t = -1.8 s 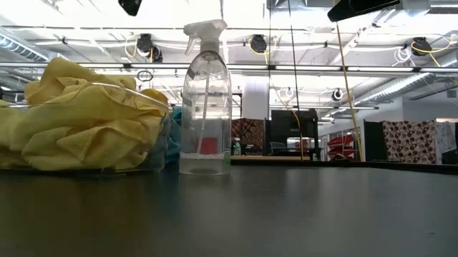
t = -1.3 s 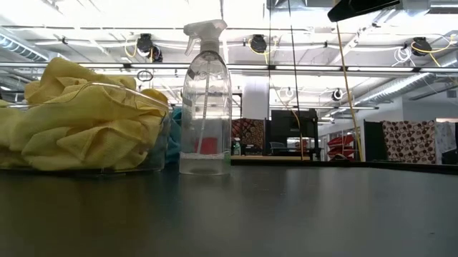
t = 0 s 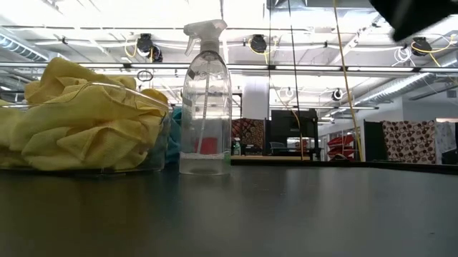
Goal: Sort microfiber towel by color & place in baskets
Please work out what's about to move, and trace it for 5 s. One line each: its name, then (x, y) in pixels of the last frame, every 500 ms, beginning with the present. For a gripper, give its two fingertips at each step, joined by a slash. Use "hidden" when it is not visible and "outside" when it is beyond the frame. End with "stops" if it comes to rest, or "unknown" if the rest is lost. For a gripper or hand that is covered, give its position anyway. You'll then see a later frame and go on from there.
yellow microfiber towel: hidden hidden hidden hidden (426, 151) (351, 70) (275, 23) (229, 5) (223, 5) (212, 8) (157, 15)
left gripper: outside outside (176, 14)/(182, 4) (180, 16)/(188, 6) (189, 14)/(196, 4) (190, 20)/(198, 8) (194, 24)/(203, 7) (196, 35)/(213, 10) (202, 21)/(213, 6) (208, 6)/(211, 1) outside

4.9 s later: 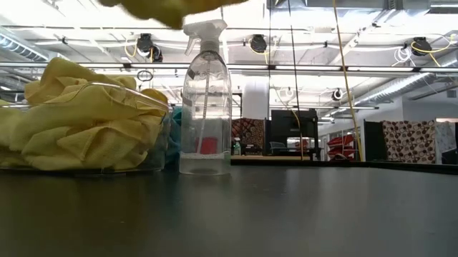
yellow microfiber towel: (168, 4) (111, 63) (104, 100) (104, 108) (108, 91) (109, 75) (125, 71) (123, 75) (115, 73) stops
left gripper: outside (107, 70)/(110, 66) (64, 104)/(72, 104) (68, 116)/(75, 114) (78, 85)/(87, 83) (85, 60)/(92, 56) (121, 44)/(126, 39) (118, 52)/(123, 48) (102, 45)/(107, 40) (96, 41)/(102, 36) (97, 39)/(104, 33)
right gripper: outside (279, 7)/(298, 7) (279, 7)/(297, 4) (283, 8)/(291, 5) (285, 7)/(290, 4) (287, 6)/(292, 3) (287, 6)/(292, 3) (287, 6)/(292, 3) (175, 5)/(175, 1) (131, 44)/(128, 36) (124, 32)/(120, 24)

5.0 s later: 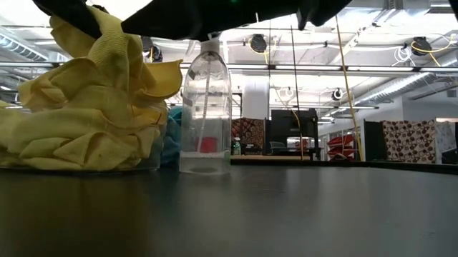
yellow microfiber towel: (114, 70) (117, 69) (118, 71) (115, 75) (110, 88) (102, 100) (100, 106) (103, 105) (107, 102) (111, 99) (111, 99)
left gripper: (97, 39)/(104, 33) (103, 33)/(114, 19) (114, 25)/(120, 17) (127, 27)/(123, 21) (105, 59)/(108, 53) (70, 94)/(77, 91) (60, 112)/(69, 110) outside outside outside (74, 28)/(97, 9)
right gripper: (124, 32)/(120, 24) (125, 39)/(119, 31) (129, 52)/(125, 44) (132, 59)/(129, 52) (133, 63)/(129, 56) (124, 58)/(120, 50) (129, 37)/(126, 29) outside outside outside (368, 29)/(342, 11)

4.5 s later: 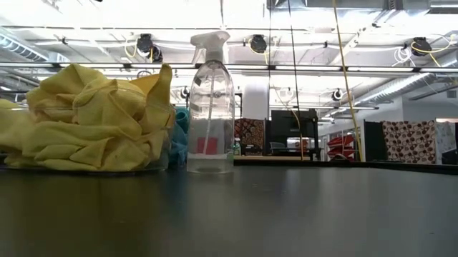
left gripper: outside (74, 28)/(97, 9) (74, 33)/(83, 9) (72, 45)/(70, 3) (72, 60)/(73, 16) (73, 63)/(79, 23) stops
right gripper: outside (368, 29)/(342, 11) (378, 47)/(363, 14) (382, 62)/(370, 25) (381, 70)/(368, 37) (381, 74)/(370, 41) stops

